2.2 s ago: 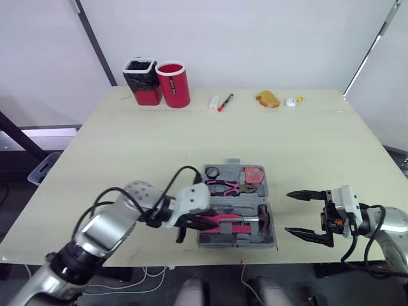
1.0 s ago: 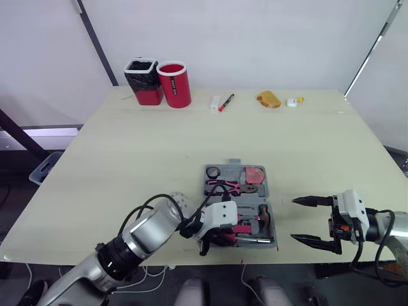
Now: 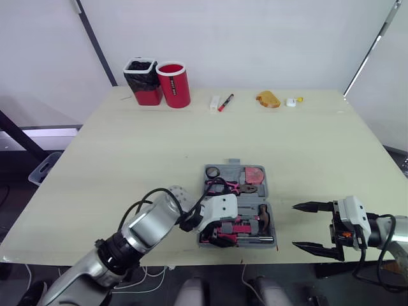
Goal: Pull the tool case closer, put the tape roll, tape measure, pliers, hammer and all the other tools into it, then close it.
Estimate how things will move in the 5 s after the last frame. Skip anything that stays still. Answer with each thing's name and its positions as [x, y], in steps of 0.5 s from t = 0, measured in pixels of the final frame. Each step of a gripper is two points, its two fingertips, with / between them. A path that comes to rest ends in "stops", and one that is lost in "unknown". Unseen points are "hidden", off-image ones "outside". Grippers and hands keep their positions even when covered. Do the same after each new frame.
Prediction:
left gripper: [236, 244]/[234, 231] [242, 228]/[242, 225] [240, 236]/[239, 233] [217, 221]/[216, 219] [195, 206]/[194, 205] [155, 217]/[141, 211] [150, 225]/[127, 212] [178, 211]/[164, 197] [198, 205]/[191, 195] [202, 202]/[199, 197] [205, 201]/[204, 199]
right gripper: [292, 242]/[292, 207] [289, 240]/[289, 204] [289, 237]/[289, 202] [293, 230]/[300, 201] [297, 222]/[311, 200] [317, 227]/[336, 211] [321, 228]/[340, 212] [298, 213]/[311, 197] [277, 202]/[283, 194] [268, 201]/[271, 197] [263, 201]/[264, 200]

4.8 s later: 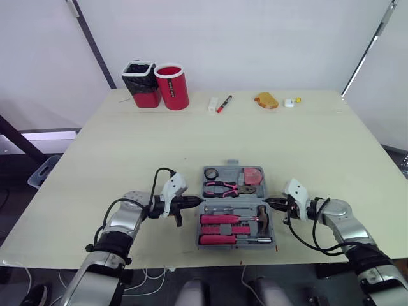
red-handled screwdriver: [233, 238] [234, 240] [235, 242] [238, 250] [239, 256] [237, 256] stops
grey tool case: [236, 207] [236, 208] [237, 210] [239, 216] [241, 221] stops
left gripper: [205, 201]/[203, 199] [206, 201]/[205, 199] [207, 203]/[206, 201] [208, 210]/[207, 208] stops
right gripper: [263, 201]/[264, 200] [263, 201]/[264, 200] [264, 203]/[266, 201] [266, 208]/[268, 206] [268, 212]/[269, 211] stops

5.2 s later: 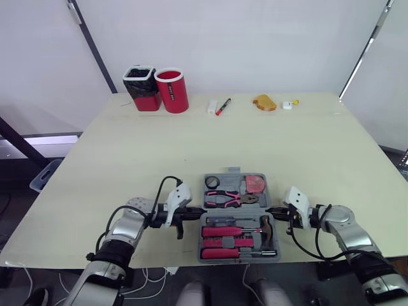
left gripper: [207, 212]/[206, 210] [207, 212]/[205, 210] [198, 214]/[196, 212] [169, 225]/[158, 214] [151, 232]/[133, 213] [185, 232]/[173, 206] [215, 240]/[209, 213] [222, 239]/[218, 224] [228, 239]/[227, 234] [231, 239]/[230, 237] [226, 241]/[225, 239]
right gripper: [265, 211]/[266, 210] [265, 211]/[266, 210] [275, 212]/[276, 210] [301, 225]/[311, 214] [320, 233]/[337, 213] [299, 213]/[314, 196] [276, 196]/[287, 184] [265, 191]/[272, 184] [253, 186]/[256, 184] [250, 184]/[253, 183] [250, 177]/[254, 180]

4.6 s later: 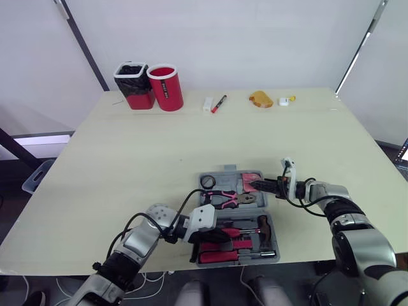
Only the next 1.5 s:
grey tool case: [236, 219] [235, 217] [237, 227] [240, 237]
left gripper: [231, 239]/[230, 237] [225, 242]/[224, 239] [190, 229]/[180, 220] [154, 217]/[137, 201]
right gripper: [249, 184]/[252, 183] [251, 176]/[255, 179] [276, 195]/[285, 187] [302, 215]/[316, 194]

